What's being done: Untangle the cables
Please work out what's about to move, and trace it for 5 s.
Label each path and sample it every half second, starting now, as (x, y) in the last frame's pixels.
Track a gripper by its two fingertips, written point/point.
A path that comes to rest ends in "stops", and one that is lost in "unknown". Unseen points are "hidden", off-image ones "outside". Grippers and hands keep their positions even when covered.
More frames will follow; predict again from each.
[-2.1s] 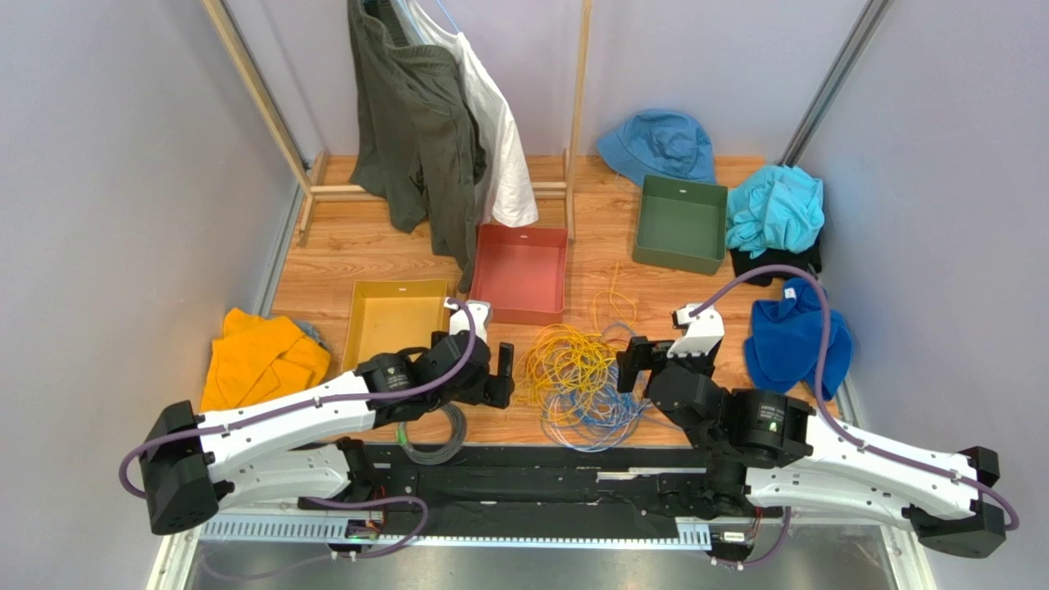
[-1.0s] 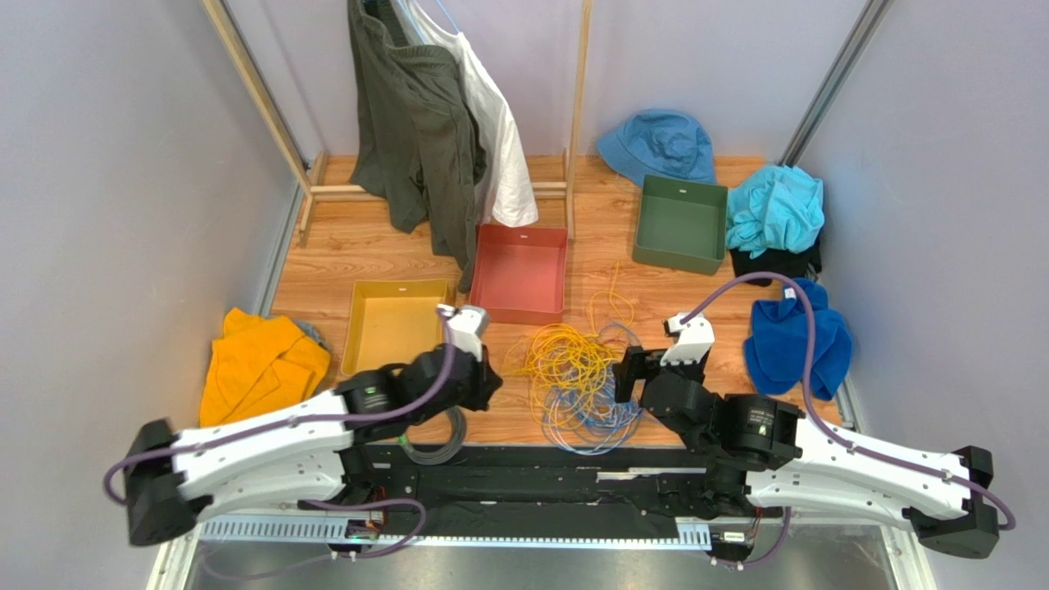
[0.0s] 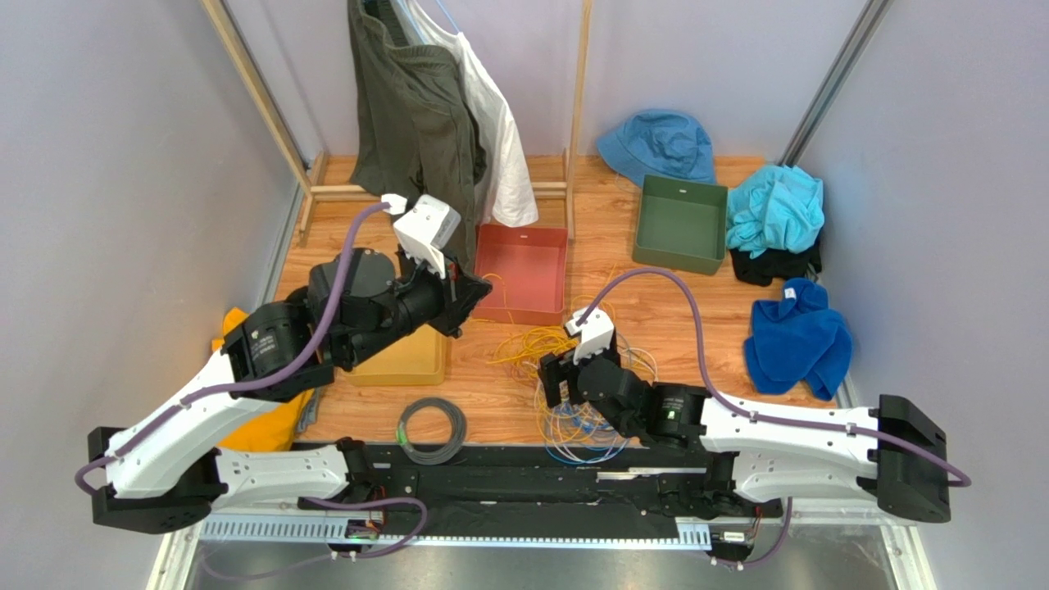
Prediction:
yellow cable: (524, 333) (507, 302) (500, 282) (499, 278) (505, 275) (506, 273) (490, 251) (455, 200) (467, 211) (437, 245) (407, 297)
robot's left gripper: (491, 285)/(491, 285) (455, 211)/(455, 211) (458, 188)/(458, 188) (444, 190)/(444, 190) (464, 194)/(464, 194) (455, 203)/(455, 203) (420, 181)/(420, 181) (395, 150)/(395, 150) (382, 138)/(382, 138) (398, 194)/(398, 194) (361, 247)/(361, 247)
robot's right gripper: (541, 368)/(579, 350) (546, 354)/(585, 339) (546, 365)/(559, 360) (558, 359)/(582, 351) (522, 377)/(546, 362) (519, 331)/(519, 331) (607, 343)/(607, 343) (633, 365)/(633, 365) (631, 383)/(631, 383) (608, 368)/(632, 367) (615, 372)/(636, 369)

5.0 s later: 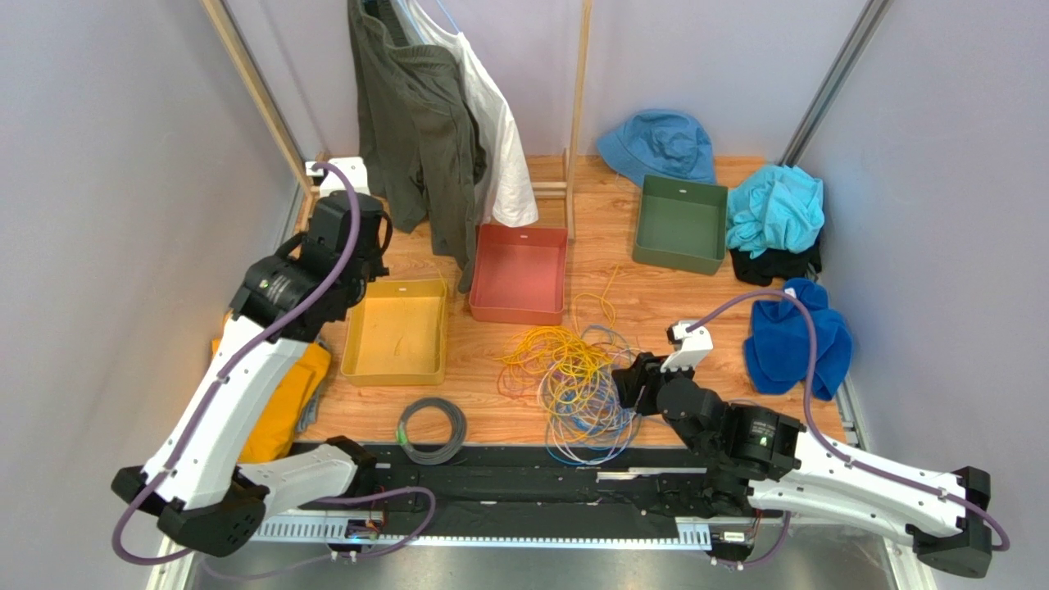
yellow cable: (405, 302) (406, 324) (403, 333) stops
yellow cable: (552, 356) (552, 356) (552, 356) (552, 356) (552, 356) (547, 350) (528, 323) (497, 289) (472, 273) (462, 267) (489, 274)
robot's left gripper: (362, 250)/(362, 250) (371, 273)/(371, 273) (347, 288)/(398, 273) (476, 325)/(517, 330) (514, 350)/(542, 354) (517, 329)/(517, 329) (491, 250)/(491, 250) (444, 174)/(444, 174) (345, 124)/(345, 124) (398, 135)/(398, 135) (410, 155)/(410, 155)
robot's right gripper: (615, 372)/(637, 370) (617, 377)/(639, 374) (616, 374)/(642, 371) (612, 366)/(639, 362) (613, 369)/(639, 365) (614, 369)/(640, 365) (603, 361)/(623, 353) (583, 363)/(604, 351) (578, 366)/(600, 353) (521, 345)/(546, 328) (502, 310)/(502, 310)

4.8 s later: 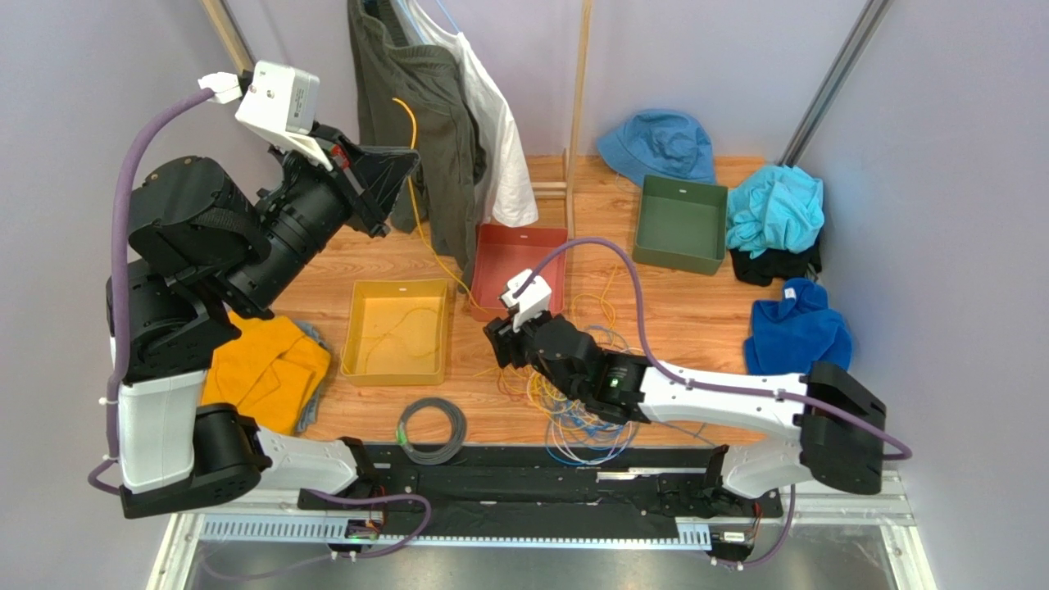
yellow cable: (477, 279) (514, 262) (589, 323) (590, 345) (600, 363) (544, 356) (389, 305) (414, 274) (410, 271) (384, 257) (389, 297)
robot's left gripper: (416, 152)/(416, 152) (419, 228)/(419, 228) (478, 298)/(515, 318) (542, 311)/(568, 349) (565, 319)/(575, 333) (523, 280)/(523, 280) (377, 187)/(377, 187) (357, 199)/(357, 199) (343, 210)/(343, 210) (312, 200)/(312, 200) (338, 240)/(338, 240)
robot's right gripper: (488, 324)/(509, 310) (546, 264)/(546, 264) (596, 238)/(596, 238) (563, 283)/(563, 283) (554, 297)/(554, 297) (601, 324)/(633, 311) (605, 354)/(633, 345) (599, 361)/(625, 351) (598, 366)/(623, 356) stops

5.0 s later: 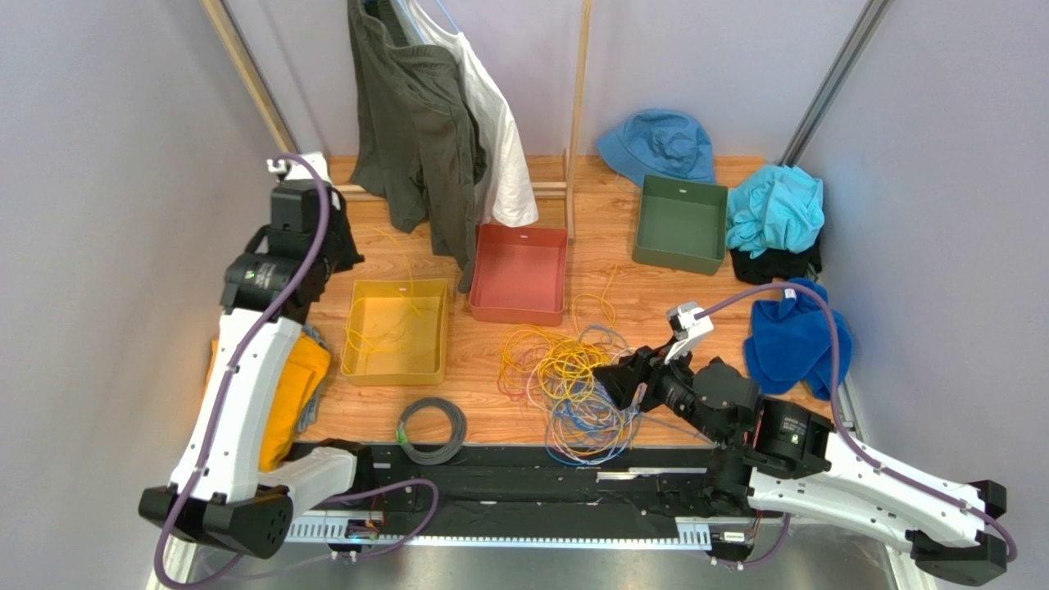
yellow cable: (390, 302) (393, 315) (397, 328) (393, 338) stops
yellow cable: (547, 361) (547, 361) (547, 361) (547, 361) (547, 361) (547, 361) (547, 361) (547, 361) (547, 361) (547, 360) (533, 345)
robot's left gripper: (342, 246)/(342, 246) (369, 272)/(369, 272) (387, 302)/(387, 302) (342, 304)/(375, 293) (474, 324)/(500, 327) (508, 356)/(542, 362) (530, 344)/(530, 344) (503, 285)/(524, 292) (509, 349)/(541, 357) (535, 354)/(535, 354) (505, 291)/(505, 291)

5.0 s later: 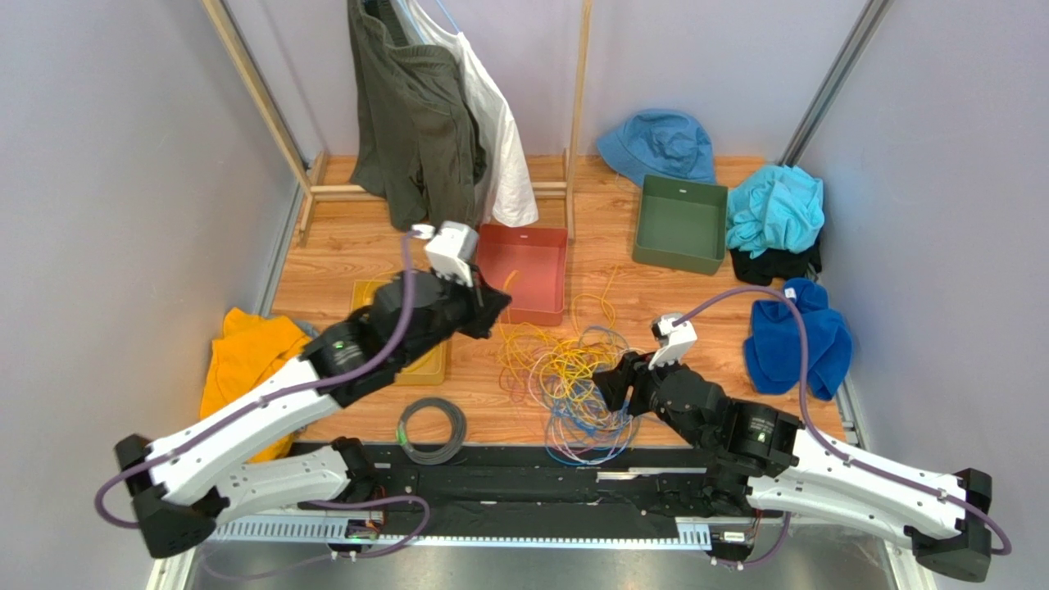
yellow cable: (534, 346) (499, 325) (455, 275) (405, 275) (410, 280) (411, 317) (374, 262) (379, 275) (383, 292) (392, 317) (397, 330)
robot's left gripper: (509, 296)/(509, 296) (479, 239)/(479, 239) (419, 158)/(419, 158) (357, 129)/(357, 129) (347, 166)/(347, 166) (351, 192)/(351, 192) (311, 163)/(311, 163) (320, 151)/(320, 151) (326, 170)/(326, 170) (346, 224)/(346, 224) (383, 308)/(386, 307)
robot's right gripper: (595, 376)/(617, 370) (586, 379)/(607, 370) (575, 379)/(595, 368) (568, 384)/(587, 372) (581, 384)/(599, 373) (587, 388)/(605, 377) (587, 388)/(605, 378) (593, 388)/(612, 378) stops

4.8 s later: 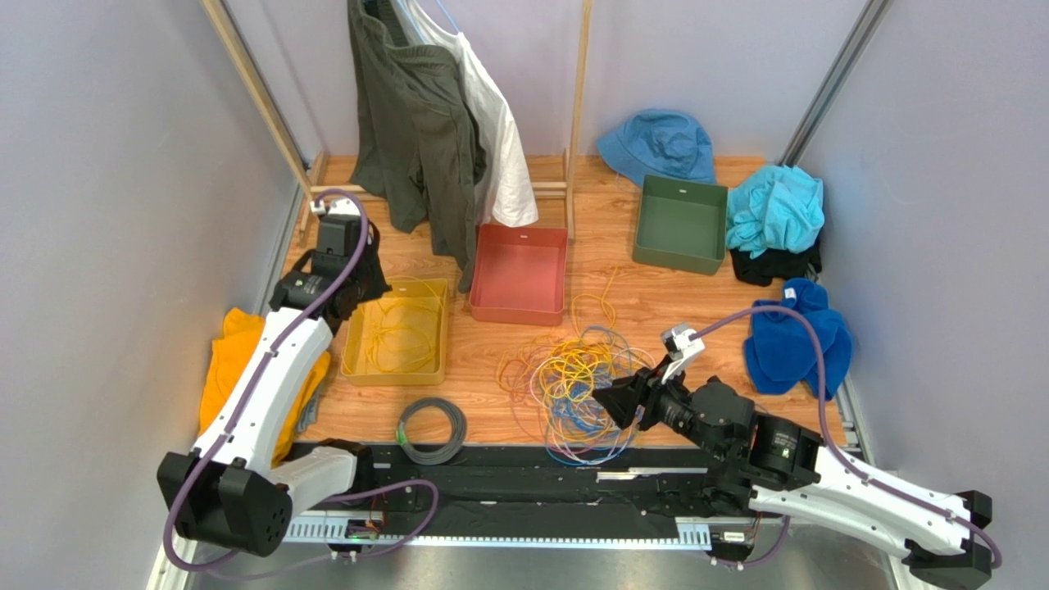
yellow cable: (546, 362) (546, 362) (546, 362) (546, 362) (538, 331) (518, 270) (488, 224) (433, 292) (405, 327) (402, 336) (402, 338)
robot's left gripper: (374, 285)/(374, 285) (359, 298)/(404, 283) (459, 327)/(500, 327) (486, 351)/(515, 351) (499, 349)/(499, 349) (485, 233)/(485, 233) (431, 179)/(431, 179) (388, 278)/(388, 278) (373, 303)/(373, 303) (349, 306)/(390, 294) (445, 314)/(491, 320)
robot's right gripper: (595, 392)/(612, 383) (592, 392)/(611, 383) (589, 393)/(608, 384) (590, 393)/(609, 384) (591, 393)/(610, 385) (598, 381)/(618, 375) (603, 378)/(623, 372) (613, 381)/(632, 375) stops

